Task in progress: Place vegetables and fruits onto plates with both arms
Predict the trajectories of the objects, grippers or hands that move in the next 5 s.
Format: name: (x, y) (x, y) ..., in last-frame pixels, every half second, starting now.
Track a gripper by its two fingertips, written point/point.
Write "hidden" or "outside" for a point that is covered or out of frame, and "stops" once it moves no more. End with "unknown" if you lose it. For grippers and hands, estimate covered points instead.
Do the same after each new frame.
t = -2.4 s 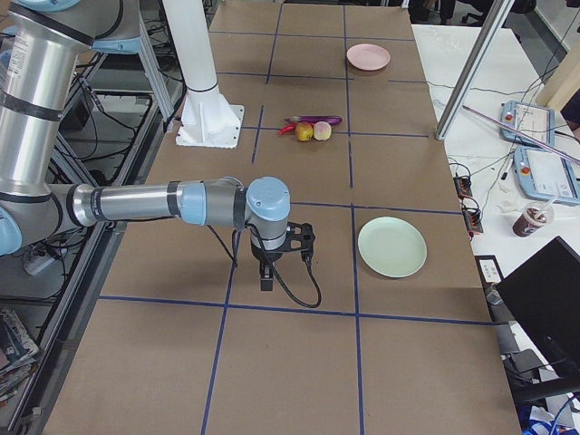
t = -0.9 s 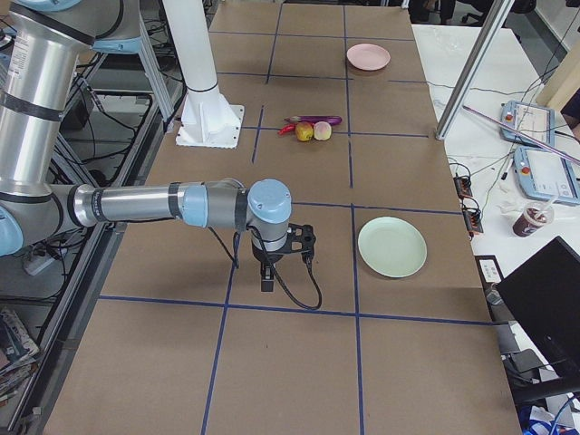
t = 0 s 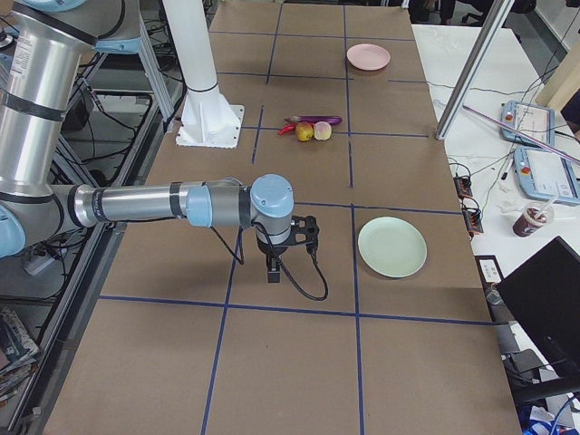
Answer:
red-yellow pomegranate: (304, 131) hidden hidden hidden (304, 131) (304, 131) (304, 131) (304, 131) (297, 129) (320, 149) (348, 177)
robot's left gripper: outside outside outside outside outside outside outside outside outside/(312, 5) (321, 23)/(318, 30) (320, 48)/(316, 55)
robot's right gripper: (274, 246)/(274, 276) (301, 202)/(300, 228) (313, 146)/(308, 166) (308, 119)/(298, 134) (311, 121)/(298, 134) (307, 123)/(295, 135) (308, 124)/(296, 135) (307, 126)/(296, 136) (298, 124)/(288, 134) (318, 142)/(311, 154) (358, 179)/(355, 192)

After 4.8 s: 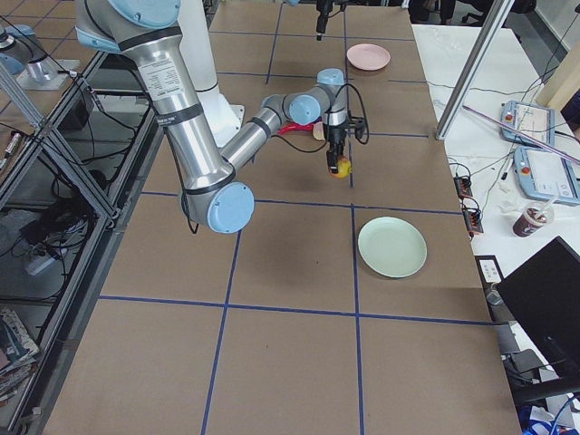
red-yellow pomegranate: (341, 168) (361, 196) (380, 224) (389, 237) (382, 232) (377, 228) stops
purple eggplant: hidden hidden hidden (315, 120) (315, 120) (319, 116) (338, 94) (357, 72) (368, 59) (375, 52) (379, 48)
robot's left gripper: (321, 37)/(318, 44) (315, 67)/(311, 76) (310, 93)/(307, 103) (301, 105)/(297, 115) (299, 115)/(295, 123) (300, 118)/(298, 123) (324, 98)/(324, 102) (347, 71)/(347, 74) (361, 52)/(362, 56) (365, 46)/(365, 51) (365, 40)/(365, 52)
robot's right gripper: (343, 165)/(338, 176) (378, 206)/(377, 220) (389, 227)/(390, 242) (388, 225)/(389, 243) (386, 218)/(387, 236) (385, 201)/(386, 220) (366, 160)/(362, 179) (339, 133)/(332, 150) (324, 113)/(315, 129) (324, 111)/(313, 125) (330, 117)/(319, 130)

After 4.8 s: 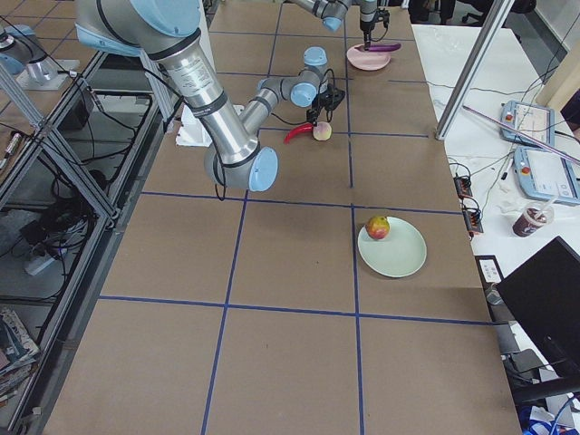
pale peach: (322, 130) (322, 130) (323, 131) (324, 132) (325, 133) (360, 153) (393, 174) (396, 194) (400, 214) (403, 234) (404, 240)
red chili pepper: (299, 130) (299, 130) (299, 130) (299, 130) (299, 130) hidden hidden hidden hidden (300, 130) (317, 112)
robot's left gripper: (365, 41)/(365, 52) (365, 40)/(366, 51) (366, 40)/(368, 51) (366, 40)/(368, 51) (358, 54)/(360, 64) (333, 78)/(337, 86) (309, 100)/(312, 109) (295, 110)/(300, 120) (292, 120)/(298, 131) (295, 123)/(300, 134) (301, 130)/(302, 132)
robot's right gripper: (329, 115)/(318, 128) (330, 119)/(318, 131) (328, 119)/(316, 131) (324, 124)/(313, 136) (329, 127)/(320, 137) (355, 140)/(347, 151) (395, 170)/(391, 182) (415, 206)/(413, 219) (406, 227)/(404, 241) (400, 226)/(398, 243) (403, 223)/(401, 242)

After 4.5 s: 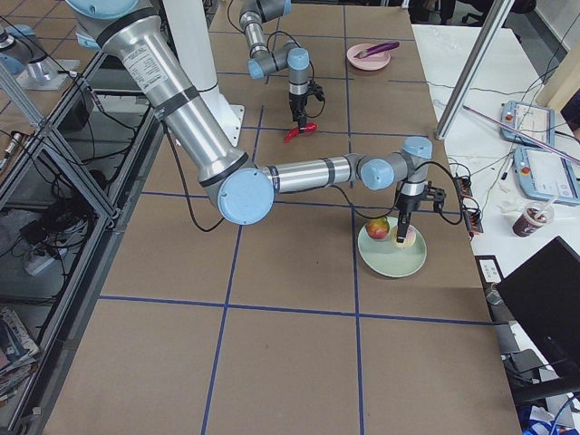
pale peach: (403, 236) (404, 241) (404, 246) stops
red chili pepper: (300, 130) (319, 110) (337, 90) (350, 75) (360, 62) (365, 55) stops
robot's left gripper: (295, 123)/(300, 134) (302, 129)/(303, 132) (332, 96)/(334, 98) (356, 61)/(356, 63) (364, 49)/(364, 51) (365, 56)/(365, 59) (373, 36)/(374, 45) (364, 5)/(363, 13) outside outside outside
robot's right gripper: (400, 226)/(398, 244) (403, 222)/(402, 242) (390, 211)/(388, 233) (362, 206)/(359, 230) (354, 204)/(351, 228) (353, 202)/(350, 226) (354, 202)/(351, 226) (349, 222)/(348, 251) (321, 252)/(323, 284) (287, 268)/(289, 301) (283, 266)/(285, 298)

